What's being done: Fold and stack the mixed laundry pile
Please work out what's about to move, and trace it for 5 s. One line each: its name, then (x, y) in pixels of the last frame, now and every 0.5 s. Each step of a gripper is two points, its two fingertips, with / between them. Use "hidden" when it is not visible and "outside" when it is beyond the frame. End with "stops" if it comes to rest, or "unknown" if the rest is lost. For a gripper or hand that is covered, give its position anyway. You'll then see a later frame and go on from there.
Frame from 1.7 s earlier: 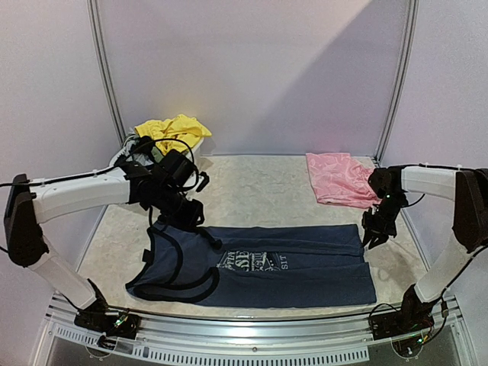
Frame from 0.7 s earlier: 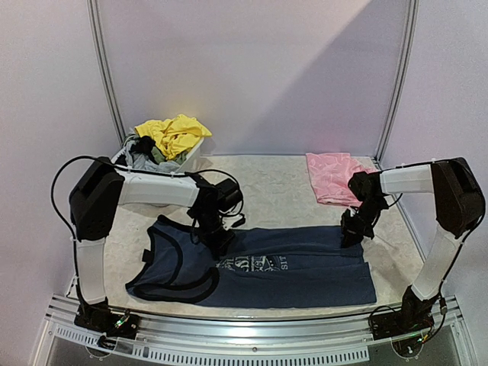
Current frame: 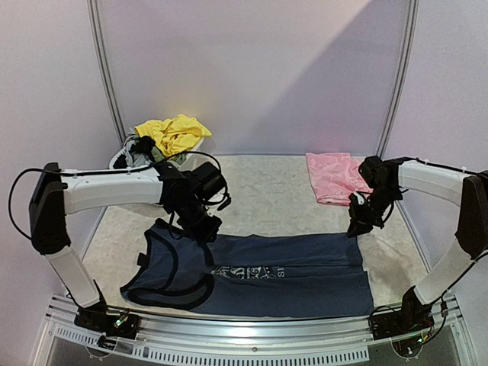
navy tank top: (249, 274) (249, 274) (251, 274) (274, 262) (297, 250) (297, 240) (297, 239) (287, 238) (276, 238) (263, 240) (249, 242)
robot's left gripper: (208, 237)/(214, 240) (168, 269)/(174, 271) (176, 276)/(182, 278) (208, 247)/(212, 249) (235, 208)/(238, 208) (236, 192)/(242, 192) (224, 168)/(235, 168) (187, 183)/(201, 184) (152, 195)/(167, 195) (110, 218)/(141, 218) (142, 237)/(163, 235)
robot's right gripper: (348, 236)/(348, 236) (303, 230)/(303, 230) (309, 246)/(309, 246) (325, 253)/(325, 253) (321, 242)/(321, 242) (306, 226)/(306, 226) (316, 256)/(316, 256) (310, 265)/(310, 265) (267, 261)/(267, 261) (225, 257)/(225, 257) (259, 236)/(264, 236)

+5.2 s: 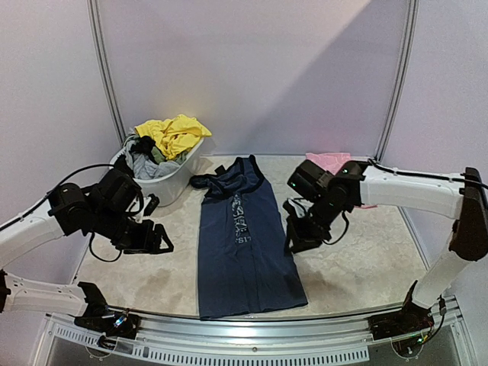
navy tank top: (245, 243) (245, 243) (245, 243) (245, 243) (245, 243) (245, 242) (244, 234) (244, 226) (244, 220) (244, 214) (244, 213)
robot's left gripper: (154, 250)/(173, 249) (174, 276)/(191, 276) (185, 294)/(202, 296) (189, 307)/(203, 309) (204, 312)/(216, 313) (214, 315)/(214, 316) (221, 302)/(222, 303) (212, 279)/(213, 279) (216, 253)/(216, 253) (213, 236)/(214, 236) (212, 220)/(212, 220)
robot's right gripper: (285, 251)/(292, 251) (314, 278)/(329, 279) (312, 289)/(328, 291) (303, 297)/(312, 299) (304, 302)/(306, 303) (307, 303)/(307, 304) (306, 288)/(306, 288) (295, 260)/(295, 260) (286, 231)/(286, 231) (285, 208)/(286, 208) (280, 190)/(280, 190)

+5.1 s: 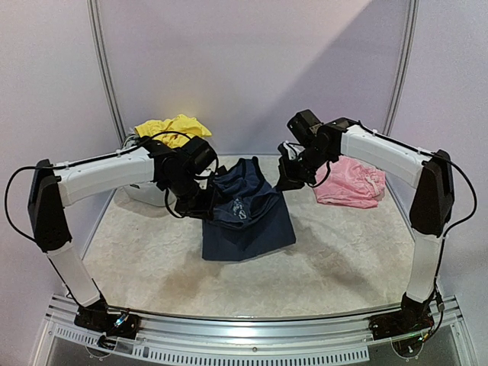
navy tank top: (244, 213) (244, 212) (244, 212) (244, 211) (244, 212) (244, 212) (244, 212) (244, 218) (239, 238) (236, 251) (237, 252)
robot's left gripper: (211, 218)/(211, 218) (211, 217)/(211, 217) (212, 216)/(212, 216) (209, 218)/(210, 218) (191, 202)/(214, 194) (206, 202)/(222, 201) (218, 235)/(230, 236) (216, 251)/(227, 252) (206, 276)/(217, 279) (178, 292)/(190, 296) (162, 223)/(189, 238)
robot's right gripper: (278, 189)/(278, 189) (278, 193)/(278, 193) (274, 196)/(274, 196) (274, 195)/(275, 196) (270, 167)/(280, 171) (288, 192)/(294, 194) (274, 216)/(276, 216) (289, 249)/(290, 249) (283, 285)/(284, 285) (282, 304)/(284, 303) (271, 272)/(275, 272)

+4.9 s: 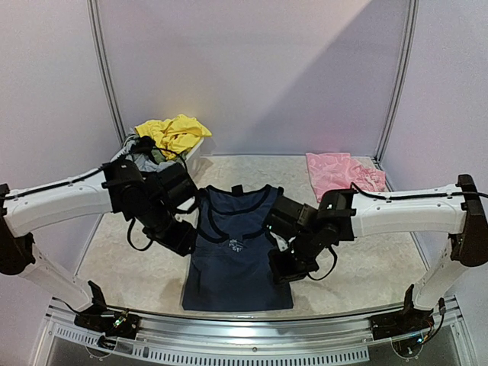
robot's left gripper: (173, 241)/(194, 251) (148, 232)/(176, 243) (150, 285)/(168, 288) (159, 305)/(176, 306) (176, 308)/(185, 307) (189, 310)/(189, 310) (192, 309)/(192, 309) (192, 309)/(192, 309) (190, 311)/(190, 311) (188, 310)/(188, 310) (190, 277)/(190, 277)
robot's right gripper: (274, 283)/(277, 282) (282, 266)/(295, 264) (296, 290)/(312, 291) (291, 298)/(305, 301) (290, 302)/(303, 304) (290, 305)/(303, 306) (285, 307)/(296, 308) (285, 308)/(290, 308) (290, 308)/(290, 308) (299, 306)/(299, 306) (299, 272)/(299, 272)

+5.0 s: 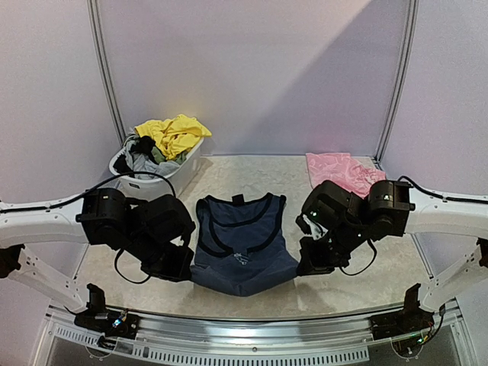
navy tank top: (242, 245) (242, 234) (243, 227) (243, 223) (244, 220) stops
robot's left gripper: (190, 277)/(190, 277) (189, 239)/(189, 239) (193, 210)/(193, 210) (195, 198)/(195, 198) (198, 193)/(198, 193) (202, 192)/(202, 192) (201, 189)/(201, 189) (193, 187)/(206, 186) (190, 174)/(214, 169) (204, 200)/(220, 198) (197, 237)/(210, 236)
robot's right gripper: (299, 272)/(299, 272) (294, 228)/(294, 228) (291, 194)/(292, 194) (287, 182)/(287, 182) (286, 183)/(287, 183) (282, 183)/(282, 183) (282, 182)/(282, 182) (270, 174)/(282, 178) (267, 169)/(286, 176) (266, 192)/(272, 193) (277, 227)/(281, 228)

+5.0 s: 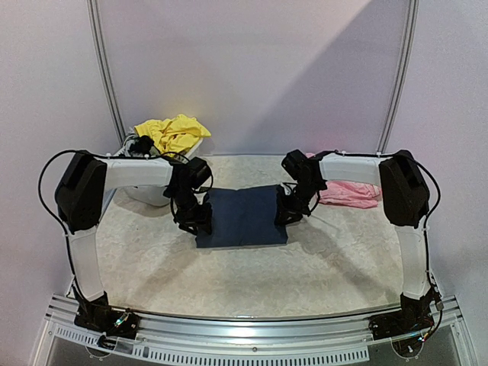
navy tank top: (242, 217) (243, 230) (239, 240) (236, 243) stops
robot's left gripper: (198, 233)/(211, 233) (194, 254)/(206, 255) (179, 274)/(194, 277) (175, 235)/(198, 241) (258, 234)/(271, 254) (270, 258)/(274, 274) (274, 263)/(276, 277) (276, 268)/(276, 268) (275, 259)/(275, 259) (264, 247)/(264, 247) (262, 246)/(262, 246)
robot's right gripper: (275, 224)/(280, 225) (283, 252)/(287, 253) (300, 280)/(305, 279) (287, 232)/(309, 237) (330, 217)/(352, 228) (352, 224)/(374, 238) (355, 222)/(377, 236) (353, 216)/(375, 229) (332, 205)/(351, 220) (302, 207)/(318, 223) (276, 208)/(292, 224)

